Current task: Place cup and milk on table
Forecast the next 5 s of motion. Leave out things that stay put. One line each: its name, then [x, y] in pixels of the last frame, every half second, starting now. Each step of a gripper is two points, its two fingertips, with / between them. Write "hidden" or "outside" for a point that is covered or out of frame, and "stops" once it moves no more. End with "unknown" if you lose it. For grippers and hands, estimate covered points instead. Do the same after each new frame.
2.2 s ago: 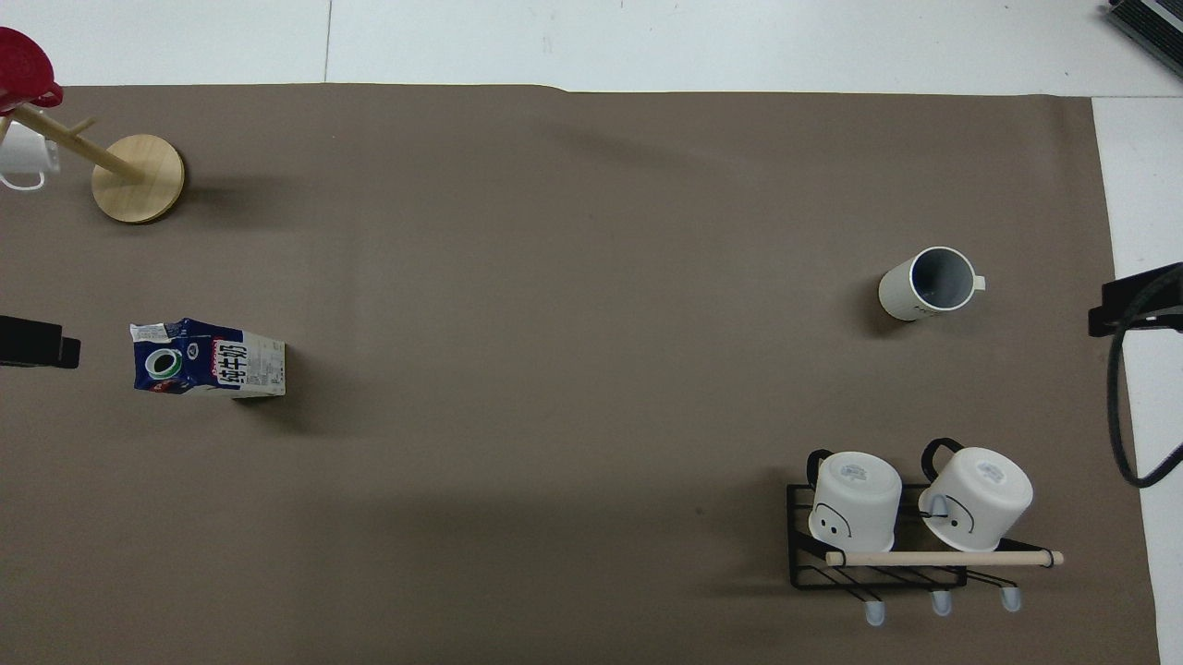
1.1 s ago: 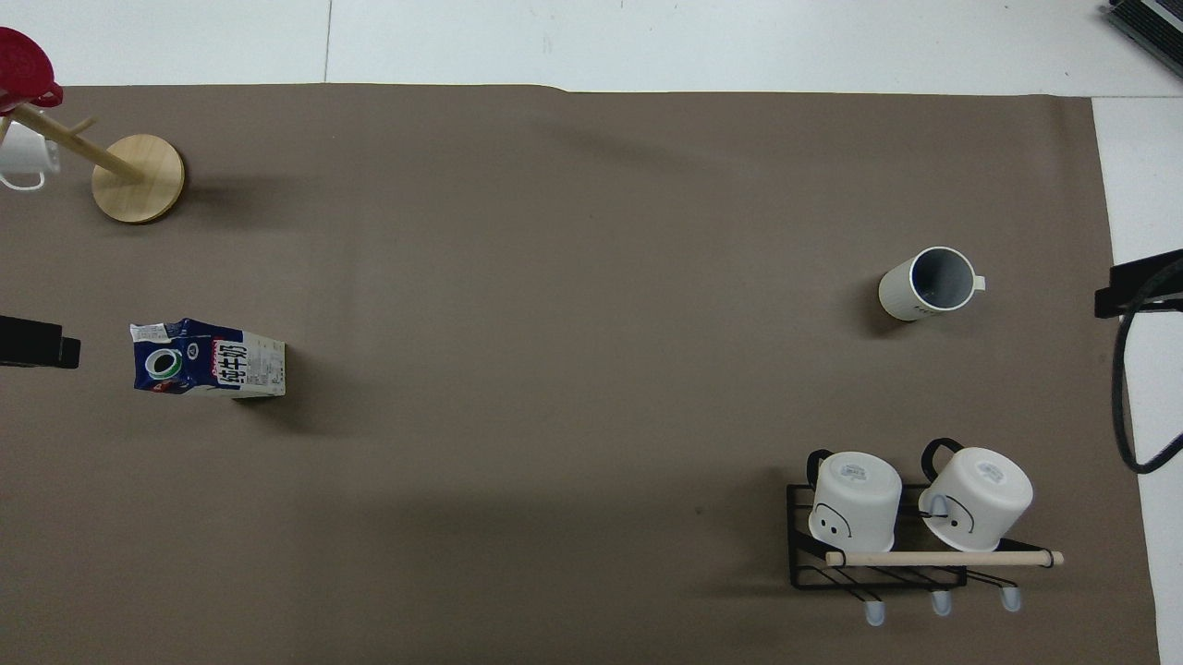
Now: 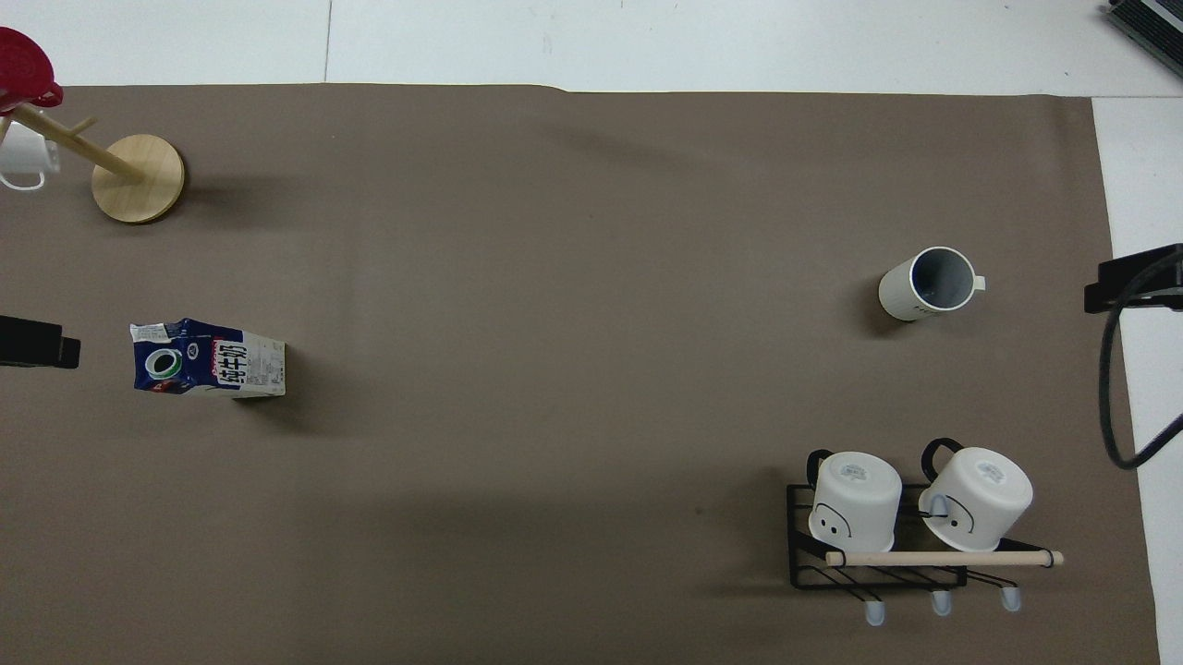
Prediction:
white cup with grey interior: [930, 284] [930, 284] [930, 284] [930, 284] [930, 284] [930, 284] [930, 284] [930, 284] [921, 280] [904, 272] [807, 278]
robot's left gripper: [64, 352]/outside [62, 351]/outside [40, 349]/outside [51, 348]/outside [107, 372]/[0, 376] [177, 370]/[87, 372] [211, 359]/[128, 361] [212, 362]/[139, 363] [200, 353]/[149, 354] stops
robot's right gripper: outside/[1097, 298] outside/[1097, 294] [1143, 272]/[1040, 261] [1029, 244]/[945, 236] [985, 253]/[909, 247] [952, 273]/[882, 268] [945, 280]/[876, 275] [929, 281]/[884, 280] [907, 282]/[904, 282] [889, 266]/[886, 266] [781, 268]/[778, 268]

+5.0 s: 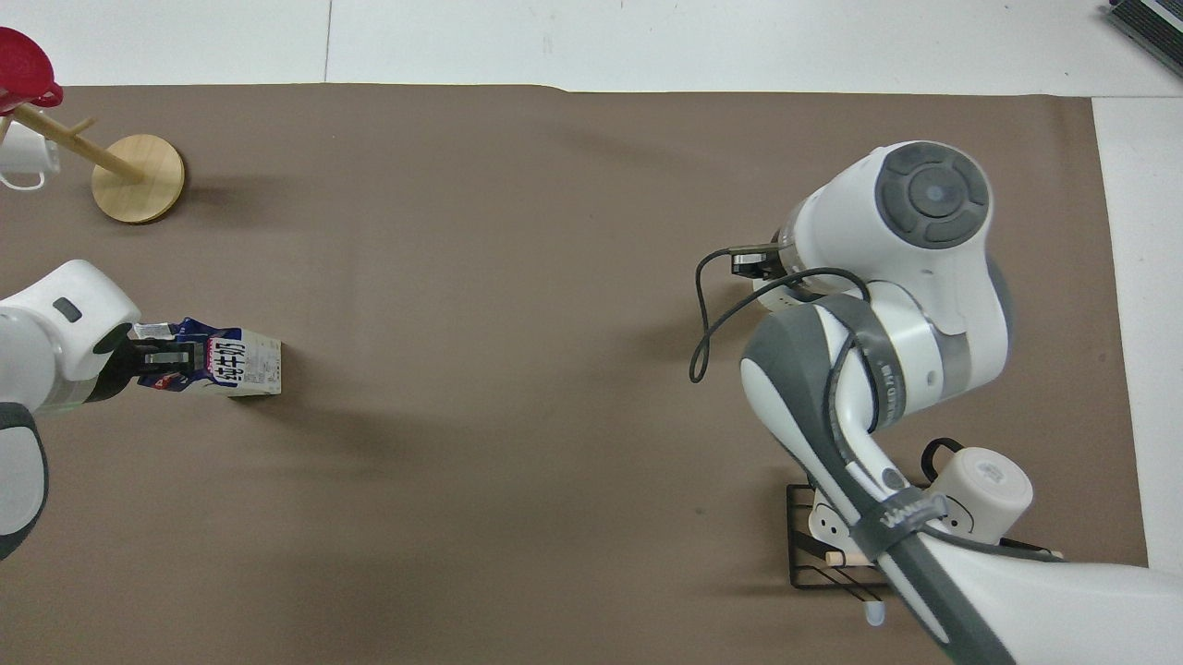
blue and white milk carton: [205, 360] [200, 353] [163, 340] [172, 337] [182, 336] [200, 337] [263, 349] [372, 379] [399, 391] [413, 392] [426, 392]
white cup with grey interior: [797, 279] hidden hidden hidden [530, 392] [527, 393] hidden [527, 393] stops
robot's left gripper: [193, 352]/[155, 353] [183, 344]/[148, 345] [138, 326]/[97, 330] [152, 321]/[111, 325] [156, 321]/[114, 326] [174, 321]/[132, 327] [230, 326]/[189, 332] [369, 366]/[331, 371] [401, 380]/[366, 384] [414, 386]/[379, 390] [428, 382]/[394, 387]
robot's right gripper: [771, 271]/[768, 271] [659, 316]/[655, 316] [580, 362]/[577, 362] [511, 392]/[508, 392] [503, 394]/[497, 394] [522, 390]/[482, 389] [627, 337]/[545, 328] [878, 302]/[789, 288] [1073, 290]/[969, 276] [1136, 312]/[1020, 303] [1134, 315]/[1020, 310]

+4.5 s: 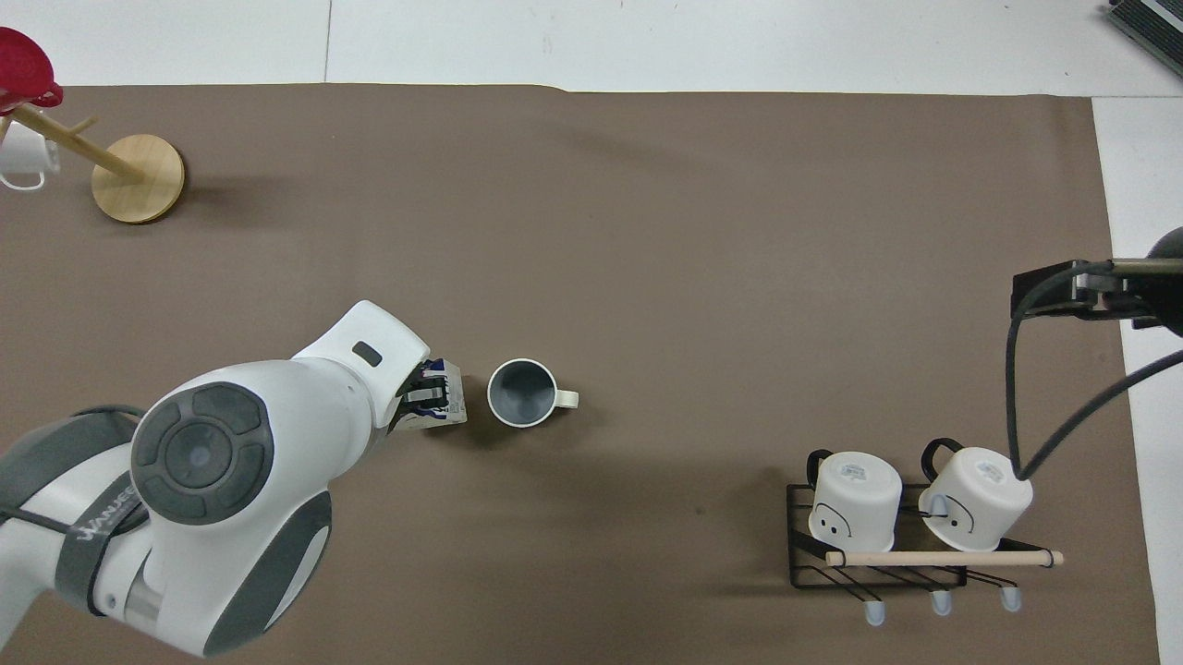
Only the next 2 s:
robot's left gripper: [415, 385]/[380, 390] [428, 381]/[395, 386] [440, 379]/[380, 387] [403, 370]/[309, 380] [234, 364]/[122, 363]

